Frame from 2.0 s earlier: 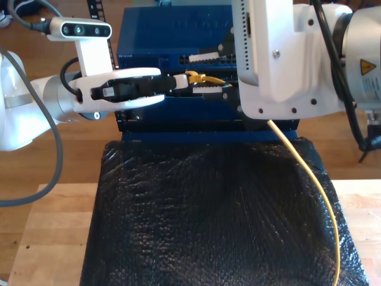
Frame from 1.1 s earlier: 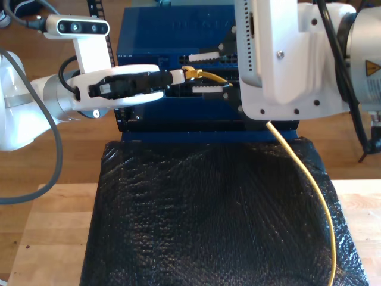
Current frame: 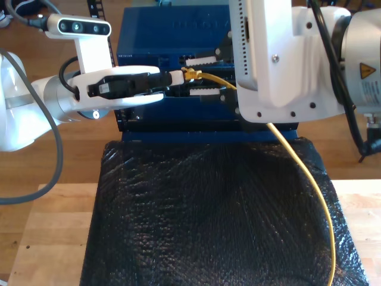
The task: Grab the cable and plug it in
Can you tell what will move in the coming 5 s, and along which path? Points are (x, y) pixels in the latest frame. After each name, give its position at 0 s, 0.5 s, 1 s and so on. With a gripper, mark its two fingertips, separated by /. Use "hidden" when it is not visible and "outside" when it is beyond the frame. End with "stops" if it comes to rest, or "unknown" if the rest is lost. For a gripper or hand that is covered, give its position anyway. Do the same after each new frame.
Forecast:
yellow ethernet cable: (295, 155) (302, 153) (301, 154) (298, 151) (303, 150) (333, 152) (365, 161) (360, 150) (359, 164) (356, 171) (355, 171)
robot's left gripper: (184, 83)/(179, 83) (184, 83)/(179, 83) (184, 83)/(174, 83) (189, 82)/(156, 81) (177, 64)/(147, 63) (136, 62)/(119, 63) (109, 98)/(102, 109) (72, 140)/(63, 163) (42, 204)/(22, 241) outside outside
robot's right gripper: (201, 88)/(198, 67) (200, 83)/(198, 71) (196, 82)/(195, 74) (198, 81)/(197, 73) (202, 72)/(202, 64) (258, 64)/(259, 57) (306, 71)/(308, 65) (309, 107)/(310, 102) (315, 133)/(316, 129) (312, 143)/(313, 139) (312, 144)/(312, 139)

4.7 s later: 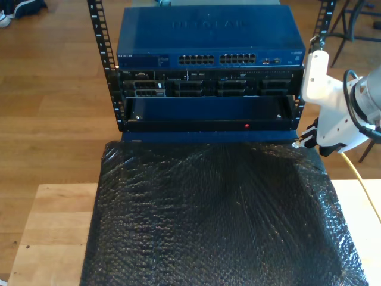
yellow ethernet cable: (355, 171) (354, 171) (354, 171) (353, 174) (352, 176) (338, 172) (333, 187) (339, 196) (344, 199) (348, 203) (348, 203)
robot's right gripper: (312, 144)/(313, 140) (312, 143)/(312, 139) (312, 144)/(313, 140) (311, 144)/(312, 140) (311, 146)/(312, 141) (286, 121)/(287, 116) (270, 124)/(271, 119) (276, 128)/(277, 124) (278, 124)/(279, 119) (279, 127)/(280, 122) (281, 119)/(282, 114)

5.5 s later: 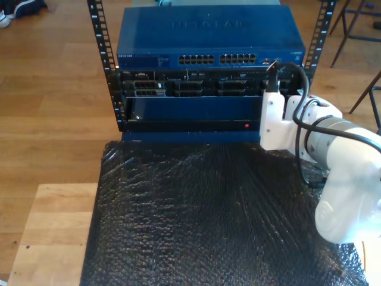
yellow ethernet cable: (349, 203) (354, 204) (343, 189) (336, 183) (335, 179) (333, 175) (329, 171) (324, 167) (320, 164) (318, 163) (317, 162)
robot's right gripper: (285, 114)/(286, 109) (300, 107)/(300, 102) (295, 84)/(296, 80) (291, 76)/(292, 71) (274, 86)/(276, 82) (281, 82)/(282, 78) (277, 83)/(279, 80) (271, 76)/(272, 73) (264, 74)/(265, 71) (260, 70)/(261, 67) (258, 70)/(259, 67)

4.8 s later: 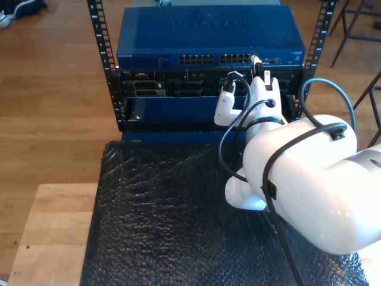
robot's right gripper: (258, 70)/(259, 66) (257, 70)/(258, 67) (260, 70)/(261, 67) (260, 70)/(260, 67) (258, 69)/(259, 66) (256, 67)/(257, 64) (255, 67)/(256, 64) (253, 65)/(254, 62) (245, 76)/(246, 70) (251, 77)/(254, 65) (270, 82)/(275, 63)

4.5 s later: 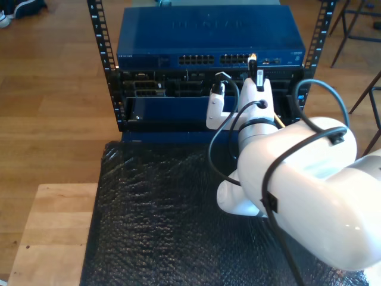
robot's right gripper: (251, 77)/(254, 65) (270, 82)/(275, 63) (305, 84)/(312, 59) (338, 108)/(343, 76) outside outside outside outside outside outside outside

